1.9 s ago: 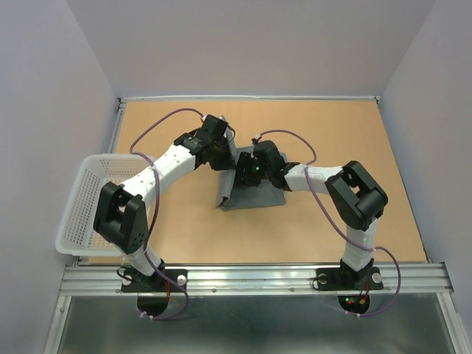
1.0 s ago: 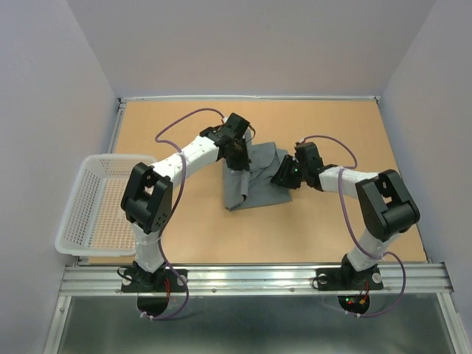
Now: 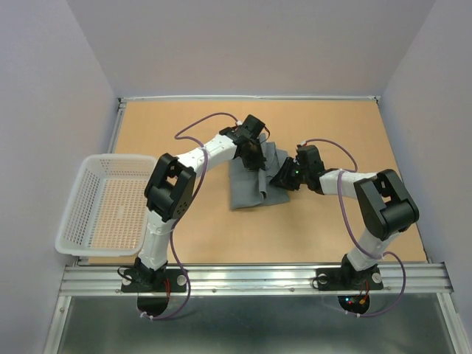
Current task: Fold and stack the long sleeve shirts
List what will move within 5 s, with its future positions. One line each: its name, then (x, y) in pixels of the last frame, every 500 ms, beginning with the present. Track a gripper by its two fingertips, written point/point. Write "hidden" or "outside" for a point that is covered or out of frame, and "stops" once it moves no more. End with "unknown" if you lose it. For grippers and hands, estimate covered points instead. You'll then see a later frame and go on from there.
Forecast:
grey long sleeve shirt: (259, 176) (260, 175) (259, 174) (259, 173) (259, 173) (259, 173) (259, 173) (260, 173) (262, 170) (269, 170) (270, 167)
robot's left gripper: (264, 170)/(264, 169) (265, 171)/(266, 171) (262, 173)/(272, 169) (261, 152)/(279, 145) (235, 177)/(252, 173) (220, 180)/(237, 176) (216, 184)/(232, 180) (214, 185)/(231, 181) (216, 185)/(231, 181) (232, 165)/(245, 162) (249, 140)/(258, 137)
robot's right gripper: (270, 183)/(274, 185) (270, 183)/(274, 185) (276, 175)/(286, 179) (277, 169)/(287, 172) (274, 175)/(281, 178) (269, 171)/(276, 173) (271, 169)/(280, 173) (274, 169)/(274, 169) (279, 164)/(279, 164) (286, 165)/(286, 165) (287, 160)/(287, 160)

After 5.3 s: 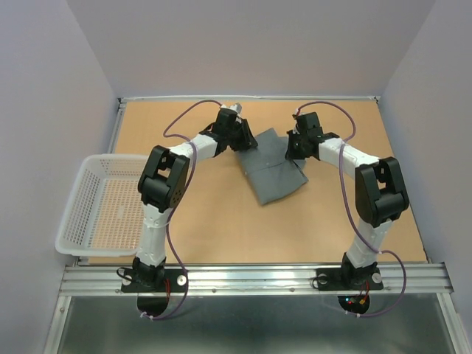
grey long sleeve shirt: (271, 165) (271, 163) (271, 162) (271, 162) (271, 162) (271, 162) (253, 166) (245, 167) stops
robot's left gripper: (249, 146)/(256, 144) (242, 148)/(249, 145) (241, 149)/(252, 145) (244, 137)/(254, 134) (252, 162)/(257, 161) (246, 164)/(249, 162) (234, 183)/(238, 181) (230, 154)/(240, 148) (207, 152)/(223, 143) (204, 163)/(216, 158) (209, 163)/(215, 161)
robot's right gripper: (289, 156)/(289, 156) (289, 149)/(289, 149) (285, 146)/(300, 147) (265, 159)/(273, 163) (256, 174)/(258, 176) (261, 187)/(263, 189) (268, 187)/(271, 188) (263, 144)/(269, 148) stops

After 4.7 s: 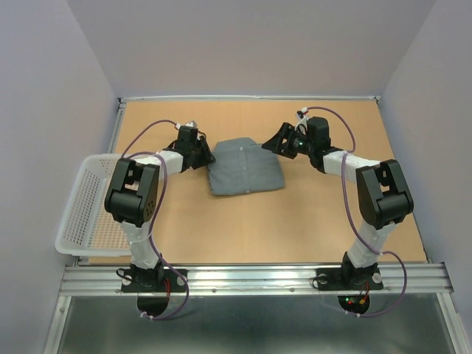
grey long sleeve shirt: (245, 167) (247, 167) (248, 169) (245, 172) (245, 172) (243, 174) (242, 175) (241, 175) (239, 177) stops
robot's left gripper: (206, 163)/(214, 159) (211, 164)/(217, 162) (214, 167)/(214, 167) (200, 169)/(211, 163) (232, 165)/(238, 162) (230, 191)/(233, 189) (212, 192)/(218, 188) (218, 198)/(223, 195) (212, 176)/(234, 172) (225, 181)/(247, 188) (242, 192)/(259, 208)
robot's right gripper: (262, 146)/(271, 150) (257, 133)/(266, 138) (244, 143)/(251, 150) (245, 150)/(250, 156) (252, 141)/(257, 146) (258, 175)/(263, 181) (268, 177)/(273, 182) (275, 177)/(282, 181) (278, 187)/(288, 193) (267, 192)/(275, 199) (269, 197)/(269, 197)

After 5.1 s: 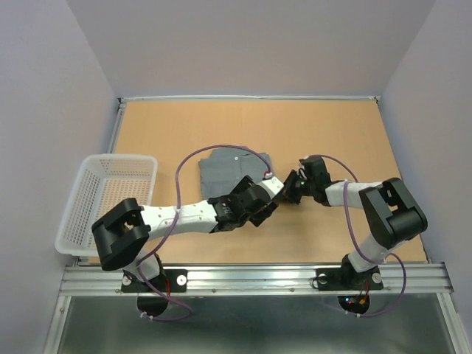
grey long sleeve shirt: (237, 176) (239, 176) (240, 176) (239, 178) (236, 179) (235, 181) (252, 176) (293, 163) (335, 150) (309, 167) (292, 172)
robot's left gripper: (243, 193)/(260, 209) (250, 188)/(264, 203) (257, 194)/(257, 194) (253, 197)/(253, 197) (251, 198)/(251, 198) (252, 199)/(252, 199) (242, 194)/(258, 201) (204, 167)/(226, 168) (204, 148)/(226, 150) (203, 156)/(225, 157) (201, 159)/(223, 159)
robot's right gripper: (269, 197)/(269, 197) (268, 189)/(268, 189) (270, 188)/(270, 188) (269, 175)/(281, 187) (264, 175)/(276, 188) (254, 180)/(259, 185) (261, 182)/(261, 182) (294, 154)/(294, 154) (344, 111)/(344, 111) (285, 172)/(286, 172) (263, 177)/(270, 172)

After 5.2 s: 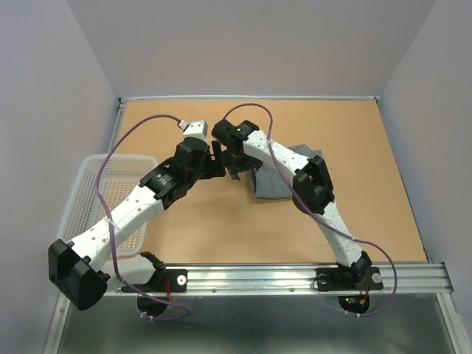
grey long sleeve shirt: (288, 173) (288, 173) (288, 173) (288, 173) (283, 176) (281, 178) (274, 181) (268, 185) (266, 187) stops
robot's left gripper: (203, 164)/(224, 163) (229, 171)/(248, 168) (248, 172)/(263, 170) (252, 177)/(258, 176) (251, 182)/(251, 182) (249, 185)/(249, 185) (244, 186)/(244, 186) (231, 194)/(232, 193) (220, 171)/(233, 167) (241, 165)/(252, 161) (228, 186)/(233, 183)
robot's right gripper: (242, 177)/(258, 169) (300, 140)/(323, 145) (308, 159)/(330, 168) (306, 157)/(327, 166) (312, 168)/(328, 179) (309, 173)/(319, 181) (304, 172)/(304, 172) (297, 181)/(302, 187) (298, 146)/(309, 155) (283, 143)/(291, 152) (273, 160)/(281, 169)

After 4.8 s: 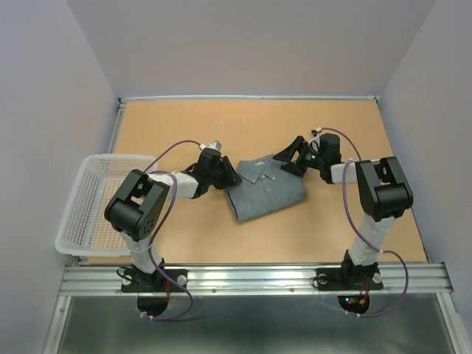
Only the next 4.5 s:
grey long sleeve shirt: (265, 188) (265, 189) (266, 190) (266, 190) (266, 190) (267, 190) (268, 190) (270, 188) (296, 164) (321, 144)
robot's left gripper: (235, 183)/(241, 180) (230, 181)/(241, 178) (249, 211)/(255, 210) (234, 207)/(247, 205) (213, 201)/(230, 196) (228, 196)/(236, 193) (236, 196)/(236, 196) (237, 198)/(237, 198) (216, 173)/(233, 168) (181, 176)/(204, 170)
robot's right gripper: (273, 157)/(281, 167) (278, 152)/(286, 160) (283, 192)/(290, 202) (294, 182)/(302, 194) (297, 197)/(306, 213) (286, 202)/(296, 218) (272, 196)/(278, 214) (278, 206)/(279, 207) (299, 185)/(299, 186) (329, 144)/(330, 144)

